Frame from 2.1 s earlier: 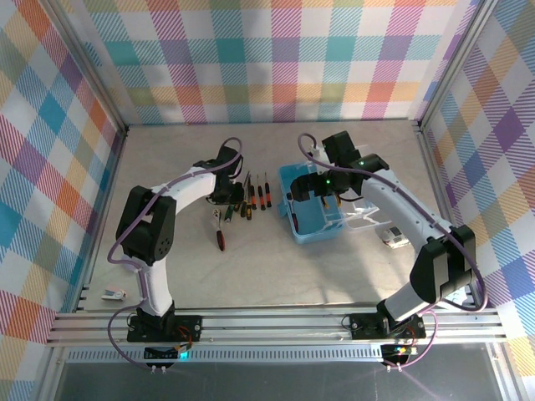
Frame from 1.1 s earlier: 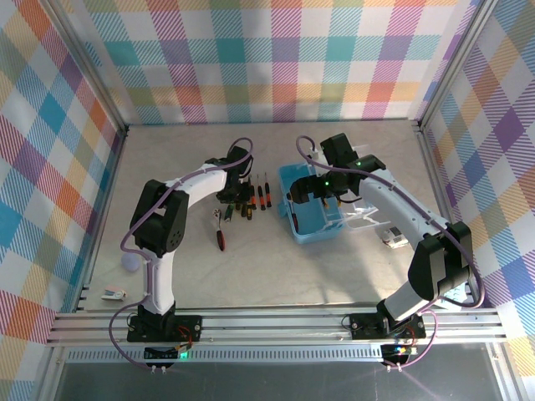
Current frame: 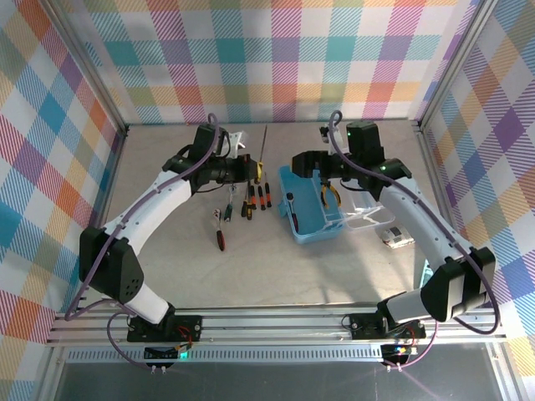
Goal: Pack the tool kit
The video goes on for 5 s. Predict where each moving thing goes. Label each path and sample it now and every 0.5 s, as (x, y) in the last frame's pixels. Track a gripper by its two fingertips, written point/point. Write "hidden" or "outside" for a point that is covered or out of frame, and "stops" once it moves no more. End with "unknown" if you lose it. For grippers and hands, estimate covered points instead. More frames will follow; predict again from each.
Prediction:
thin file with yellow-black handle: (262, 155) (280, 155) (298, 155) (329, 162) (355, 172) (356, 177) stops
robot's left gripper: (258, 171)/(259, 171) (281, 178)/(282, 178) (279, 179)/(286, 178) (225, 187)/(252, 184) (224, 197)/(249, 195) (231, 203)/(250, 202) (249, 198)/(258, 198) (253, 197)/(258, 197) (250, 195)/(255, 195) stops
robot's right gripper: (292, 164)/(312, 163) (278, 157)/(290, 160) (284, 158)/(284, 158) (346, 154)/(347, 154) (351, 168)/(352, 167) (345, 175)/(356, 173) (333, 170)/(362, 163) (331, 179)/(360, 172) stops

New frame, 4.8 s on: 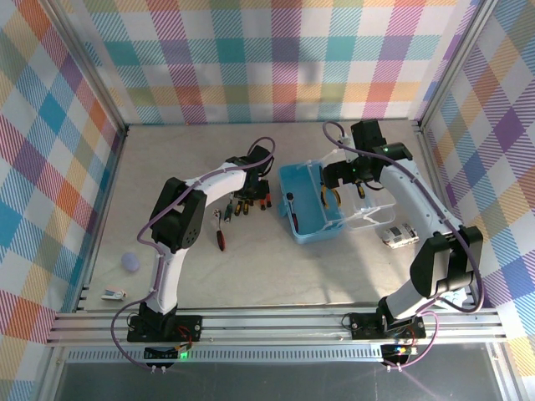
orange-black screwdriver: (253, 189) (262, 173) (280, 163) (291, 163) (301, 159) (329, 160) (361, 170) (371, 178) stops
robot's left gripper: (253, 196)/(254, 196) (254, 184)/(254, 184) (282, 179)/(283, 179) (291, 174)/(291, 174) (290, 173)/(290, 173) (240, 178)/(266, 173) (212, 197)/(239, 193) (203, 206)/(230, 203) (199, 229)/(218, 225) (208, 230)/(222, 226) (210, 229)/(210, 229)
robot's right gripper: (331, 179)/(360, 172) (325, 171)/(354, 165) (305, 151)/(325, 153) (288, 156)/(302, 158) (287, 157)/(289, 157) (354, 141)/(355, 141) (370, 165)/(371, 165) (364, 171)/(375, 169) (336, 170)/(365, 166) (323, 192)/(351, 189) (322, 191)/(350, 189)

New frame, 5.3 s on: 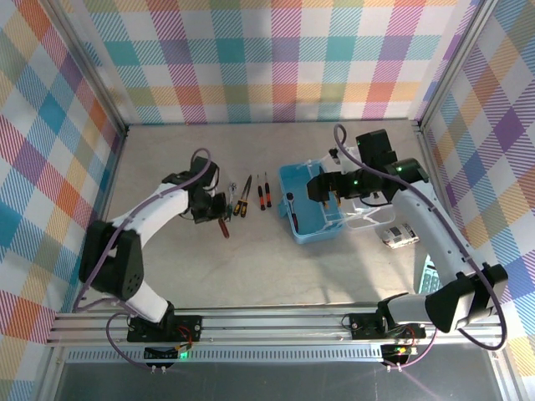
ratchet with red-black handle: (220, 218) (252, 193) (267, 183) (281, 181) (302, 185) (303, 197) (303, 202) stops
robot's left gripper: (221, 216)/(221, 216) (263, 181)/(263, 181) (268, 182)/(269, 182) (256, 183)/(272, 177) (210, 192)/(238, 185) (212, 201)/(240, 196) (224, 203)/(240, 202) (231, 207)/(239, 207) (233, 205)/(240, 205) (232, 204)/(237, 205) (233, 204)/(235, 204)
robot's right gripper: (309, 192)/(333, 189) (270, 200)/(287, 195) (256, 199)/(266, 196) (268, 198)/(270, 198) (301, 201)/(305, 200) (300, 206)/(307, 205) (286, 200)/(309, 195) (282, 192)/(309, 185) (283, 195)/(311, 188) stops

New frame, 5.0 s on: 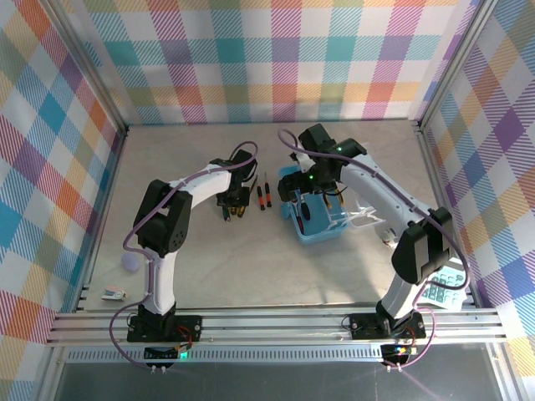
file with yellow-black handle: (237, 194) (252, 175) (278, 171) (282, 171) (294, 168) (345, 162) (364, 168) (354, 177) (350, 179) stops
robot's left gripper: (233, 204)/(235, 204) (249, 182)/(250, 182) (276, 188)/(277, 188) (280, 187)/(281, 187) (274, 186)/(288, 187) (226, 174)/(254, 173) (207, 193)/(237, 190) (210, 196)/(238, 194) (225, 201)/(247, 199) (246, 206)/(259, 205) (255, 201)/(266, 201)
robot's right gripper: (286, 195)/(314, 188) (289, 180)/(314, 179) (280, 160)/(296, 164) (279, 162)/(282, 163) (288, 163)/(288, 163) (359, 154)/(359, 154) (369, 159)/(369, 159) (350, 168)/(350, 168) (344, 171)/(353, 169) (338, 165)/(350, 163) (337, 172)/(349, 170)

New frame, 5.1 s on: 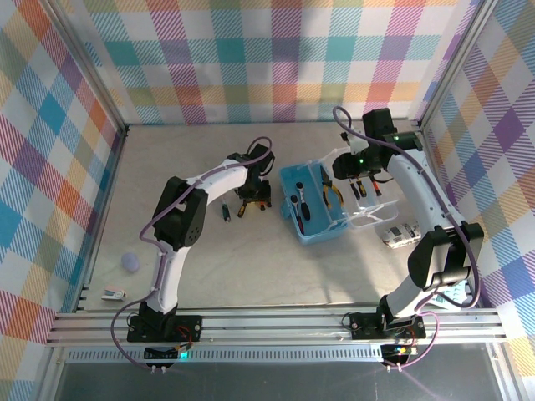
orange-black screwdriver: (261, 193) (256, 195) (270, 183) (295, 161) (308, 158) (345, 155) (380, 172) (381, 177) stops
robot's left gripper: (255, 201)/(265, 201) (256, 201)/(258, 201) (271, 176)/(272, 176) (296, 171)/(296, 171) (301, 170)/(301, 170) (239, 173)/(265, 167) (209, 189)/(238, 185) (210, 192)/(238, 189) (208, 198)/(233, 196) (212, 208)/(230, 206) (221, 199)/(223, 199)
robot's right gripper: (337, 172)/(349, 170) (337, 172)/(350, 169) (322, 163)/(346, 161) (300, 153)/(317, 157) (293, 152)/(297, 154) (350, 142)/(351, 142) (378, 164)/(380, 163) (376, 171)/(381, 169) (360, 168)/(385, 160) (332, 177)/(361, 166) (329, 180)/(357, 169)

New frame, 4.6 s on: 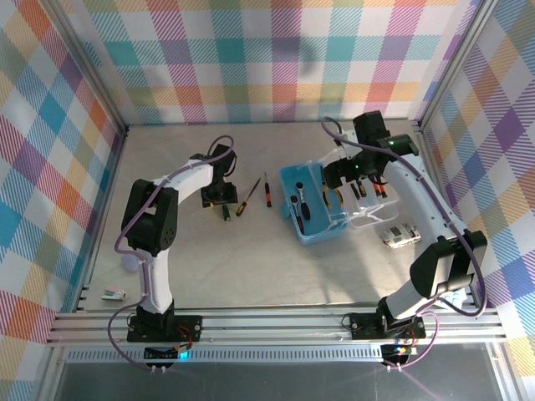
file with yellow-black handle: (248, 198) (248, 198) (248, 198) (248, 198) (248, 198) (248, 198) (248, 198) (248, 198) (248, 198) (244, 197) (245, 185)
ratchet with green handle: (224, 203) (222, 202) (233, 188) (260, 167) (274, 167) (286, 173) (308, 187) (315, 197) (321, 203) stops
robot's left gripper: (213, 205)/(230, 203) (223, 198)/(223, 197) (235, 183)/(235, 183) (263, 159)/(263, 159) (275, 162)/(275, 162) (255, 170)/(276, 159) (219, 190)/(247, 184) (220, 197)/(248, 192) (226, 202)/(247, 200) (234, 210)/(246, 210) (240, 208)/(240, 208)
robot's right gripper: (331, 179)/(360, 167) (329, 181)/(356, 169) (308, 181)/(333, 171) (268, 187)/(289, 179) (265, 183)/(275, 181) (282, 184)/(284, 184) (309, 203)/(312, 202) (308, 199)/(316, 196) (296, 194)/(320, 187) (291, 190)/(318, 182) (288, 187)/(316, 180)

